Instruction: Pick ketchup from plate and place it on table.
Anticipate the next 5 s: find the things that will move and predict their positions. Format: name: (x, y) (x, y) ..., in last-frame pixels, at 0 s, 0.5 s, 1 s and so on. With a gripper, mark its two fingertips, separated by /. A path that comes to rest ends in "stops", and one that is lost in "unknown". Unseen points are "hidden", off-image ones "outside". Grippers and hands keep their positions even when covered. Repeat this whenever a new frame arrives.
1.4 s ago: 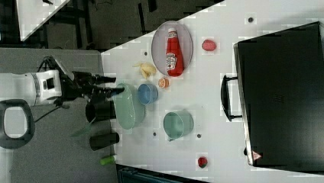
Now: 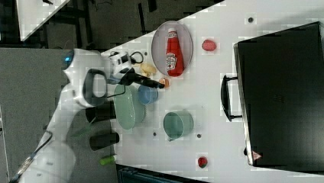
red ketchup bottle: (174, 55) (174, 55) (174, 55) (174, 55) (172, 58) (168, 62) (165, 72) (161, 82) (165, 93) (186, 105) (194, 107)
black robot gripper: (165, 86)/(160, 86) (173, 68)/(168, 70) (179, 58)/(174, 61) (183, 56)/(178, 58) (183, 57)/(178, 59) (179, 60)/(175, 62) (176, 70)/(172, 72) (174, 81)/(169, 83) (178, 93)/(174, 94) (198, 106)/(192, 105) (195, 99)/(189, 99)

